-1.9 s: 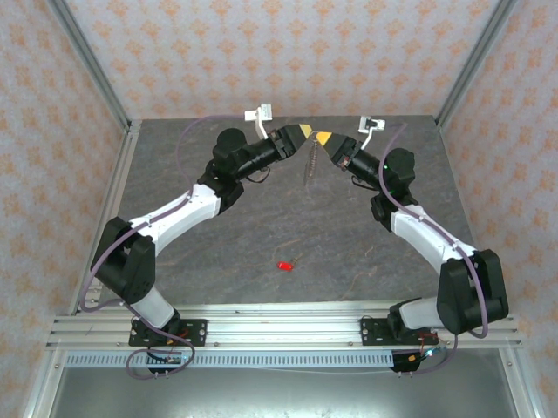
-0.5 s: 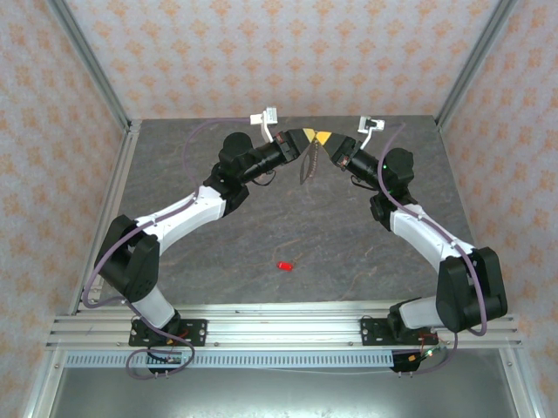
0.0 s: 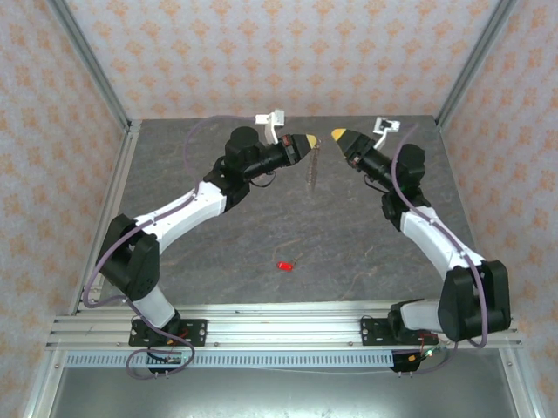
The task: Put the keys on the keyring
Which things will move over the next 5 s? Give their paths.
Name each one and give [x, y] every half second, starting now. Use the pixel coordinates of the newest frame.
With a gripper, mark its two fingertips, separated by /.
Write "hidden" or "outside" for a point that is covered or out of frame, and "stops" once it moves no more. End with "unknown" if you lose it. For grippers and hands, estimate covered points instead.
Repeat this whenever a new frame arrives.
metal key holder plate with keyring: [314, 165] [317, 166] [316, 167] [314, 168] [317, 166] [316, 161] [315, 154] [319, 153] [314, 153] stops
key with yellow tag: [337, 139] [336, 142] [332, 145] [324, 146] [322, 146] [324, 145] [328, 144] [330, 142] [327, 144] stops
robot's left gripper: [314, 139]/[314, 139] [309, 131]/[309, 131] [315, 137]/[315, 137] [315, 136]/[315, 136] [315, 136]/[315, 136] [316, 136]/[316, 136] [300, 132]/[309, 132] [290, 127]/[296, 124] [304, 130]/[308, 127] [310, 128]/[314, 126] [311, 126]/[315, 124]
robot's right gripper: [333, 132]/[335, 136] [344, 133]/[346, 137] [329, 138]/[329, 140] [321, 141]/[322, 142] [320, 141]/[320, 142] [319, 140]/[319, 140] [324, 131]/[324, 131] [327, 128]/[327, 128] [324, 130]/[324, 130] stops

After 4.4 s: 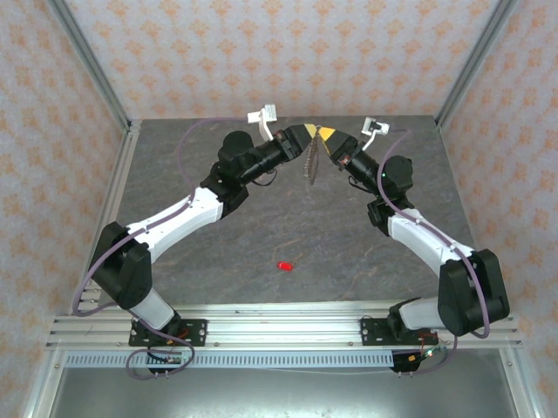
metal key holder plate with keyring: [312, 157] [313, 156] [314, 156] [316, 155] [326, 149] [330, 160] [329, 164] [333, 163] [331, 164] [327, 163] [318, 158]
key with yellow tag: [325, 144] [325, 144] [325, 144] [325, 144] [347, 138] [343, 139] [338, 139] [335, 140] [333, 143] stops
robot's left gripper: [310, 130]/[314, 127] [310, 126]/[314, 124] [314, 129]/[318, 127] [316, 128]/[316, 128] [321, 119]/[321, 119] [327, 127]/[327, 127] [327, 135]/[327, 135] [327, 136]/[327, 136] [326, 136]/[327, 136] [315, 132]/[323, 133] [305, 127]/[311, 124]
robot's right gripper: [321, 130]/[321, 130] [321, 131]/[321, 131] [321, 130]/[321, 130] [322, 130]/[322, 130] [344, 129]/[345, 132] [342, 129]/[343, 131] [334, 132]/[334, 133] [332, 133]/[333, 134] [331, 137]/[332, 138] [332, 137]/[332, 137] [329, 133]/[329, 133]

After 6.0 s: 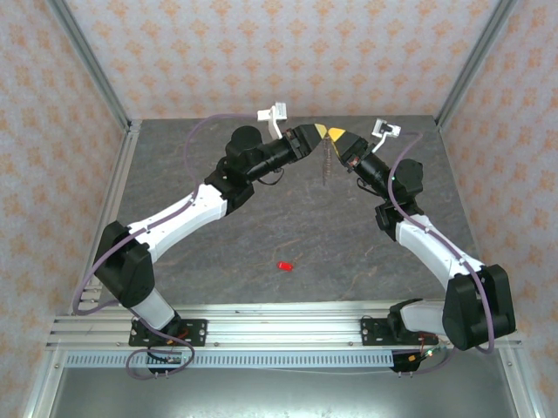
key with yellow tag: [334, 145] [334, 145] [334, 145] [350, 141] [351, 140] [343, 142] stops
robot's left gripper: [320, 131]/[324, 128] [321, 129]/[325, 126] [324, 129]/[325, 129] [325, 123]/[325, 123] [331, 128]/[331, 128] [332, 131]/[332, 132] [332, 131]/[332, 131] [311, 126]/[323, 125] [310, 120]/[316, 116] [319, 126]/[325, 122] [326, 130]/[331, 128]
robot's right gripper: [331, 131]/[331, 131] [331, 132]/[331, 132] [331, 132]/[331, 132] [348, 132]/[349, 134] [349, 131]/[350, 132] [341, 133]/[341, 134] stops

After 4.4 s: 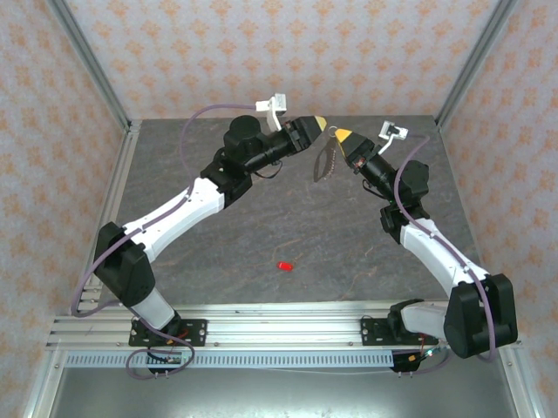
metal key holder plate with keyring: [326, 157] [327, 157] [328, 157] [330, 157] [332, 149] [337, 156] [340, 160] [341, 160] [341, 160] [340, 160] [333, 160]
key with yellow tag: [341, 145] [341, 145] [341, 145] [341, 145] [357, 142] [356, 142] [351, 142] [347, 142] stops
robot's left gripper: [318, 124]/[324, 121] [325, 130]/[330, 128] [329, 127]/[331, 125] [332, 126]/[332, 126] [329, 120]/[329, 120] [336, 124]/[336, 124] [338, 128]/[338, 128] [337, 128]/[337, 128] [337, 127]/[337, 127] [337, 127]/[337, 127] [331, 126]/[338, 124]
robot's right gripper: [338, 132]/[338, 132] [338, 132]/[338, 132] [338, 132]/[338, 132] [338, 132]/[338, 132] [363, 130]/[364, 132] [355, 126]/[355, 129] [349, 128]/[349, 130] [344, 129]/[344, 131] stops

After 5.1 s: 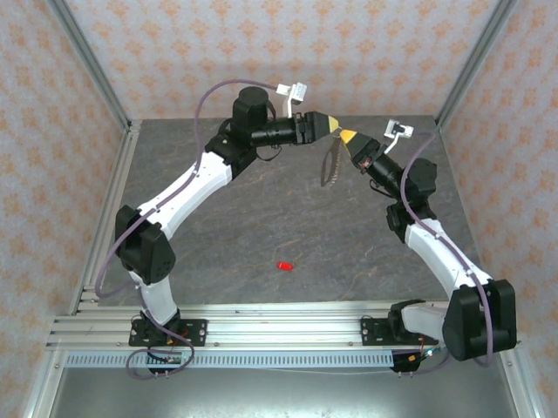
metal key holder plate with keyring: [331, 160] [332, 160] [332, 160] [330, 160] [332, 158] [334, 150] [339, 162] stops
key with yellow tag: [345, 144] [344, 144] [343, 144] [343, 145] [347, 144] [365, 144] [360, 143] [355, 144] [351, 146] stops
robot's left gripper: [327, 126]/[336, 123] [319, 127]/[326, 122] [326, 129]/[331, 124] [330, 127]/[334, 125] [333, 126]/[333, 126] [338, 119]/[338, 119] [343, 133]/[343, 133] [344, 134]/[344, 134] [344, 134]/[344, 134] [344, 132]/[344, 132] [319, 131]/[329, 126]
robot's right gripper: [343, 133]/[343, 133] [340, 133]/[340, 133] [340, 132]/[340, 132] [340, 132]/[340, 132] [340, 133]/[340, 133] [362, 129]/[363, 133] [356, 129]/[357, 131] [352, 133]/[353, 136] [349, 137]/[349, 139] [346, 139]/[346, 139] [345, 141]/[345, 141]

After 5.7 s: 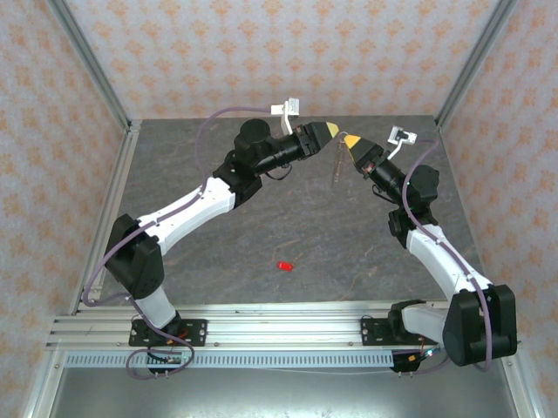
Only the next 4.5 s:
metal key holder plate with keyring: [338, 159] [336, 161] [339, 162] [341, 162] [344, 160] [344, 158] [349, 162] [353, 165] [348, 164] [345, 162]
key with yellow tag: [350, 151] [350, 151] [350, 151] [351, 151] [356, 151] [367, 145] [364, 146] [361, 146] stops
robot's left gripper: [332, 130]/[336, 127] [335, 135]/[339, 132] [336, 134]/[340, 131] [340, 134]/[342, 132] [342, 134]/[342, 134] [347, 127]/[347, 127] [351, 132]/[351, 132] [352, 134]/[352, 134] [351, 133]/[352, 133] [330, 126]/[335, 124]
robot's right gripper: [347, 138]/[347, 138] [347, 138]/[347, 138] [347, 138]/[347, 138] [347, 137]/[347, 137] [354, 138]/[354, 140] [365, 132]/[365, 135] [360, 134]/[360, 136] [358, 134]/[358, 136] stops

